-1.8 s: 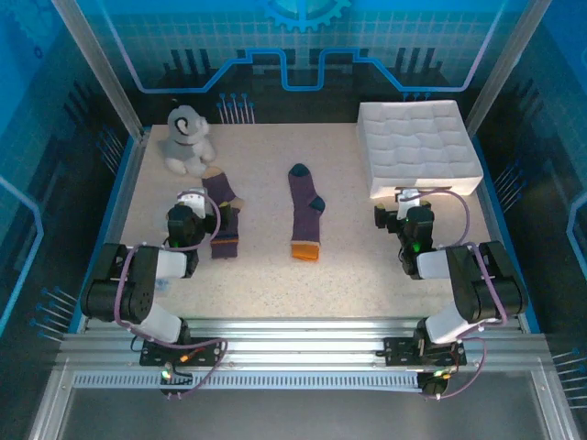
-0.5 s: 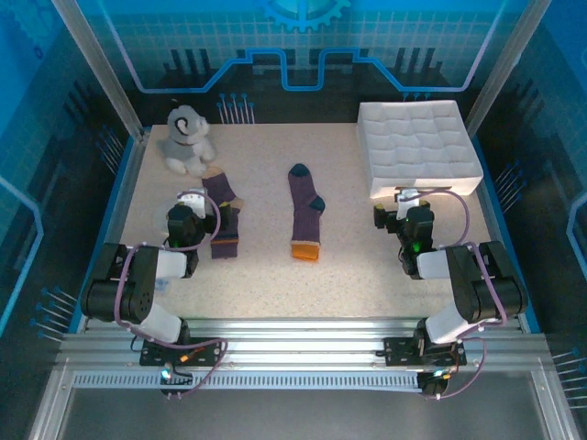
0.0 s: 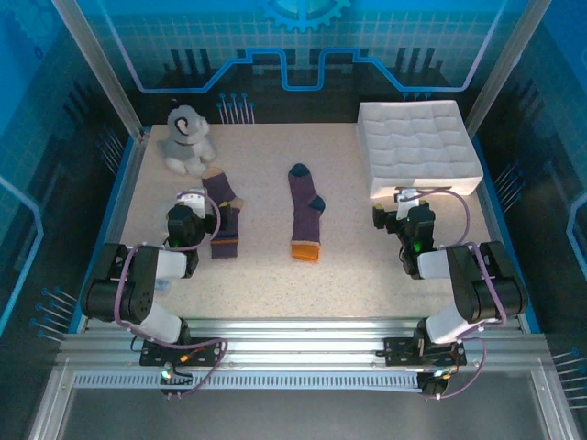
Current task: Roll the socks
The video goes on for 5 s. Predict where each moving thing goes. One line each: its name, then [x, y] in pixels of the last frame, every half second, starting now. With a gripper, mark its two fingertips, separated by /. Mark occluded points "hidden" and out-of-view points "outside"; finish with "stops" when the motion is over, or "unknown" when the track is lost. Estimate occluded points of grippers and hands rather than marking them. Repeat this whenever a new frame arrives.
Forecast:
robot's left gripper: [194, 202]/[224, 203] [201, 196]/[232, 200] [232, 206]/[259, 214] [240, 226]/[265, 229] [245, 231]/[269, 235] [246, 234]/[270, 237] [268, 235]/[283, 248] [291, 246]/[299, 266] [300, 250]/[306, 271] [305, 257]/[307, 267] [307, 261]/[307, 261]
robot's right gripper: [381, 205]/[412, 202] [354, 203]/[385, 186] [317, 277]/[320, 248] [315, 275]/[314, 252] [316, 264]/[316, 246] [313, 262]/[313, 252] [316, 255]/[316, 255] [319, 261]/[319, 261] [321, 261]/[321, 261] [321, 258]/[321, 258] [322, 254]/[325, 249]

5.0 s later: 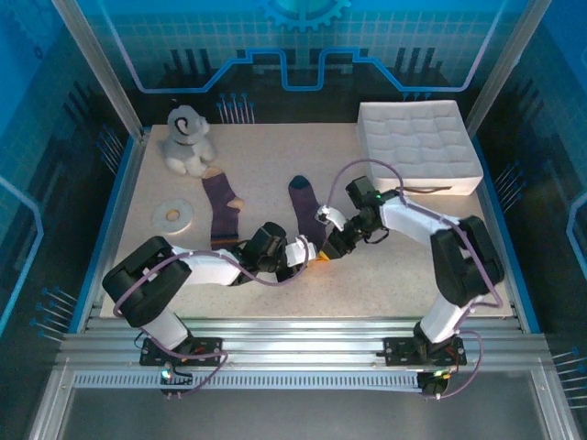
robot's left gripper: [307, 261]/[307, 261] [309, 267]/[309, 267] [306, 272]/[306, 272] [304, 270]/[304, 270] [304, 270]/[304, 270] [304, 267]/[305, 268] [299, 253]/[302, 261] [303, 263]/[303, 277] [305, 262]/[304, 273] [308, 258]/[307, 267] [306, 256]/[304, 265]
robot's right gripper: [322, 254]/[325, 249] [326, 265]/[336, 255] [318, 264]/[328, 254] [316, 273]/[324, 263] [318, 270]/[320, 267] [321, 264]/[321, 264] [317, 260]/[317, 260] [317, 260]/[317, 260] [318, 260]/[318, 260] [321, 262]/[321, 262] [324, 263]/[324, 263]

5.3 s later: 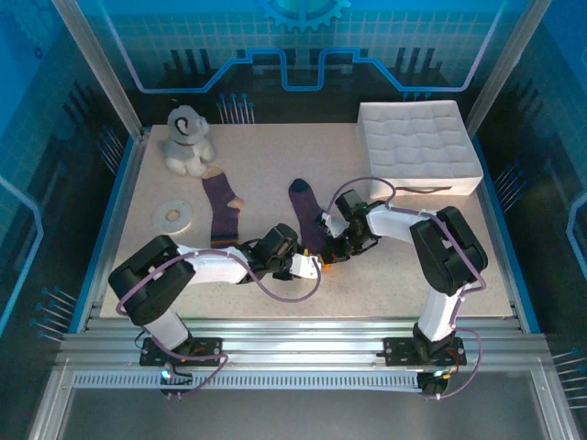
purple sock with teal toe and orange cuff: [312, 223] [312, 223] [313, 223] [314, 224] [316, 225] [316, 231] [316, 233] [316, 234] stops
robot's left gripper: [305, 255]/[303, 266] [308, 258]/[306, 267] [310, 261]/[309, 267] [312, 260]/[310, 267] [312, 263]/[312, 263] [316, 272]/[316, 272] stops
robot's right gripper: [324, 263]/[324, 263] [324, 263]/[324, 263] [324, 264]/[324, 264] [325, 264]/[325, 264] [332, 250]/[339, 250] [354, 235]/[363, 231] [351, 250]/[360, 241] [333, 276]/[338, 261] [330, 281]/[331, 264] [332, 281]/[333, 264] [331, 274]/[331, 274]

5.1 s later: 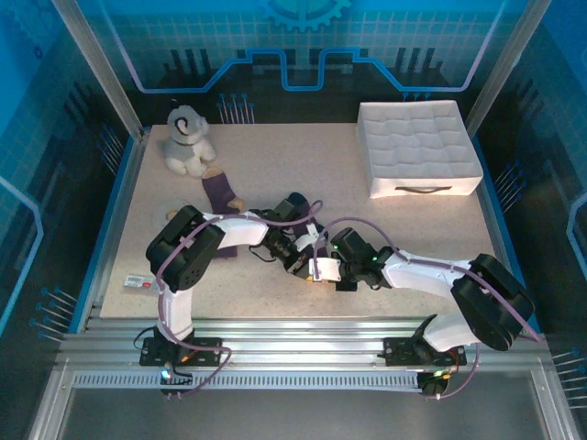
purple sock with teal toe and orange cuff: [312, 236] [306, 236] [304, 236] [305, 236] [307, 236] [308, 236] [309, 235] [309, 236] [306, 241] [303, 245] [302, 247]
robot's left gripper: [313, 276]/[313, 276] [296, 265]/[299, 267] [289, 253]/[291, 254] [295, 263]/[296, 265] [298, 268]/[299, 278] [299, 266]/[298, 277] [302, 269]/[301, 278] [306, 272]/[306, 272] [311, 283]/[311, 283] stops
robot's right gripper: [330, 274]/[330, 274] [322, 275]/[322, 275] [316, 280]/[316, 280] [315, 277]/[315, 277] [318, 275]/[318, 275] [318, 275]/[318, 275] [318, 276]/[319, 275] [324, 273]/[327, 272] [332, 269]/[336, 267] [331, 257]/[337, 253] [324, 263]/[331, 260]

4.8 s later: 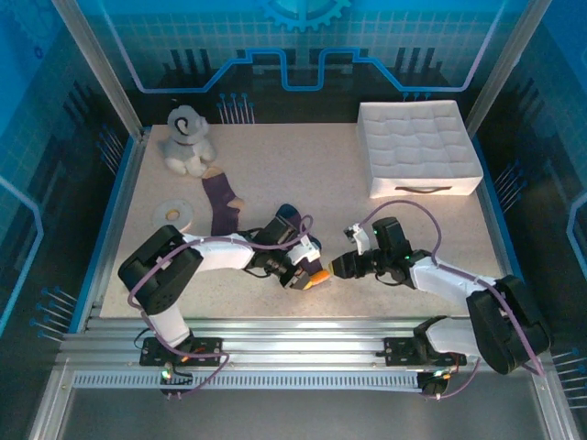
robot's left gripper: [308, 284]/[308, 284] [307, 285]/[307, 285] [305, 284]/[305, 284] [304, 283]/[304, 283] [298, 273]/[301, 278] [306, 278]/[308, 290] [302, 276]/[303, 286] [301, 273]/[301, 283] [306, 272]/[306, 272] [314, 276]/[314, 276] [321, 285]/[321, 285]
robot's right gripper: [330, 266]/[337, 263] [318, 269]/[324, 265] [317, 273]/[324, 270] [317, 272]/[317, 272] [316, 270]/[316, 270] [316, 270]/[316, 270] [315, 270]/[315, 270] [315, 270]/[315, 270] [318, 266]/[323, 265] [349, 244]/[358, 239] [361, 249]/[372, 241]

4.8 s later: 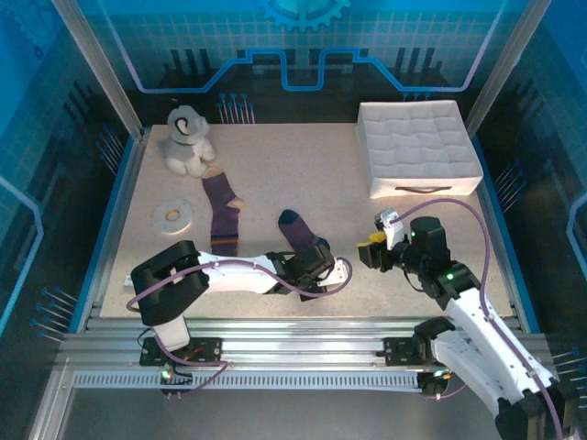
purple sock with teal toe and orange cuff: [310, 247] [312, 252] [308, 252] [304, 253] [302, 253] [300, 252] [298, 252] stops
robot's left gripper: [321, 281]/[321, 281] [317, 287]/[317, 287] [316, 285]/[316, 285] [310, 282]/[310, 282] [307, 283]/[307, 283] [305, 283]/[305, 283] [301, 275]/[303, 277] [277, 247]/[281, 248] [269, 242]/[274, 249] [285, 282]/[284, 294] [294, 270]/[293, 285]
robot's right gripper: [359, 245]/[370, 238] [353, 260]/[363, 251] [335, 269]/[342, 254] [331, 283]/[332, 266] [326, 289]/[324, 273] [321, 285]/[320, 278] [317, 281]/[317, 281] [313, 287]/[313, 287] stops

